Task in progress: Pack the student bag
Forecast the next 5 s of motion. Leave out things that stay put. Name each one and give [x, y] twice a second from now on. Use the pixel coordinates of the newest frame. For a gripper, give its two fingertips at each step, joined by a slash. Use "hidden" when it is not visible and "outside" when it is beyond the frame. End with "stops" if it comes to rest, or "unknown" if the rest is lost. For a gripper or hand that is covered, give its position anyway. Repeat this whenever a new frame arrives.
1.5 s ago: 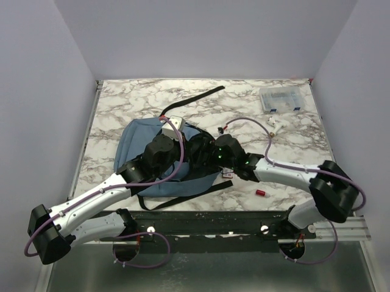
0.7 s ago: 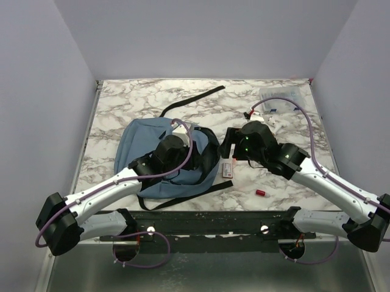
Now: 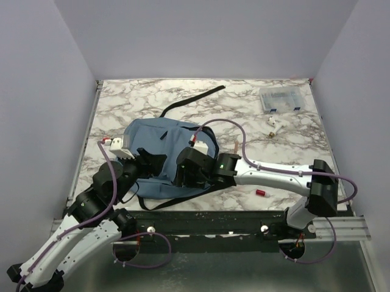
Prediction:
robot's left gripper: [153, 155]/[166, 155] [157, 188]/[168, 179] [157, 191]/[165, 180] [158, 196]/[166, 185] [160, 198]/[167, 186] [169, 193]/[170, 191] [170, 190]/[171, 189] stops
robot's right gripper: [174, 183]/[187, 184] [178, 200]/[183, 200] [173, 193]/[193, 199] [184, 185]/[195, 194] [191, 194]/[191, 194] [187, 192]/[189, 193] [167, 190]/[178, 189] [171, 181]/[178, 179] [176, 181]/[182, 179] [192, 180]/[192, 180] [201, 169]/[201, 169]

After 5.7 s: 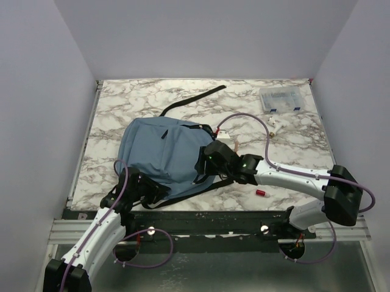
robot's left gripper: [168, 193]/[169, 188] [168, 193]/[170, 189] [169, 194]/[174, 187] [174, 198]/[179, 184] [173, 189]/[175, 183] [170, 186]/[170, 186] stops
robot's right gripper: [196, 167]/[208, 166] [186, 181]/[191, 180] [189, 179]/[189, 179] [194, 175]/[194, 175] [199, 173]/[199, 173] [222, 153]/[222, 153] [194, 171]/[206, 171] [196, 157]/[206, 156] [193, 171]/[197, 170] [193, 173]/[193, 173] [211, 150]/[211, 150]

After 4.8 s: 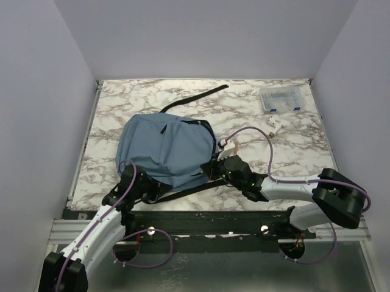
robot's left gripper: [171, 186]/[171, 186] [168, 188]/[168, 188] [171, 186]/[177, 181] [195, 174]/[205, 182] [217, 161]/[224, 174] [219, 167]/[224, 178] [214, 173]/[215, 178] [214, 174]/[214, 174] [213, 170]/[213, 170] [212, 163]/[212, 163] [213, 152]/[213, 152]
robot's right gripper: [202, 163]/[202, 163] [221, 138]/[221, 138] [209, 164]/[220, 165] [220, 164]/[231, 168] [231, 172]/[244, 175] [230, 177]/[242, 180] [227, 177]/[239, 180] [217, 179]/[227, 182] [195, 183]/[205, 183] [192, 171]/[198, 172] [196, 174]/[196, 174]

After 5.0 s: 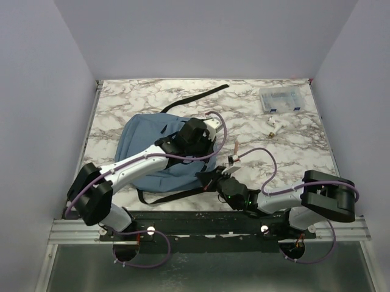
blue backpack: [166, 154] [167, 156] [168, 157] [167, 157] [167, 157] [171, 161] [174, 164] stops
robot's left gripper: [213, 151]/[213, 151] [214, 125]/[214, 125] [211, 129]/[211, 129] [212, 127]/[212, 127] [194, 121]/[194, 121] [192, 109]/[192, 109] [199, 113]/[204, 111] [207, 140]/[214, 134] [212, 143]/[216, 136] [212, 136]/[213, 135] [216, 132]/[217, 130]
robot's right gripper: [197, 174]/[197, 174] [196, 188]/[202, 187] [203, 152]/[217, 154] [207, 144]/[207, 144] [209, 146]/[209, 146] [212, 153]/[212, 153] [210, 161]/[219, 160] [220, 157]/[221, 157] stops

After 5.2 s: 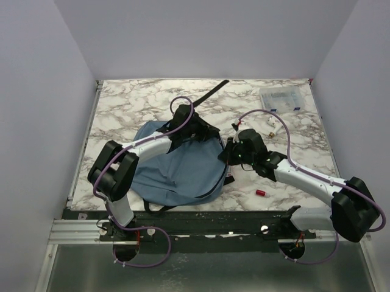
robot's left gripper: [218, 132]/[219, 130] [219, 136]/[220, 133] [220, 138]/[221, 137] [220, 137]/[220, 137] [214, 130]/[214, 130] [206, 124]/[206, 124] [208, 126]/[208, 126] [207, 125]/[207, 125] [198, 122]/[198, 122] [183, 135]/[195, 129] [151, 147]/[166, 142]
robot's right gripper: [220, 156]/[220, 156] [220, 157]/[220, 156] [220, 157]/[220, 156] [220, 157]/[220, 156] [223, 156]/[223, 156] [213, 157]/[223, 156] [213, 134]/[224, 134] [213, 139]/[213, 139] [219, 143]/[219, 143] [221, 136]/[232, 138] [196, 132]/[218, 131]

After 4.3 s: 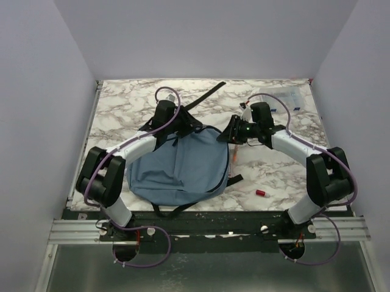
robot's left gripper: [196, 128]/[202, 124] [162, 141]/[176, 136] [151, 151]/[166, 146] [153, 156]/[168, 151] [169, 147]/[177, 144] [170, 142]/[182, 139] [178, 140]/[183, 139] [181, 142]/[182, 141] [183, 151]/[183, 151] [183, 187]/[183, 187] [167, 160]/[174, 157]
robot's right gripper: [218, 139]/[223, 141] [208, 135]/[228, 134] [181, 135]/[199, 136] [182, 142]/[185, 142] [184, 144]/[184, 144] [183, 144]/[183, 144] [183, 144]/[183, 144] [183, 144]/[183, 144] [184, 143]/[184, 143] [183, 138]/[183, 138] [178, 137]/[182, 138]

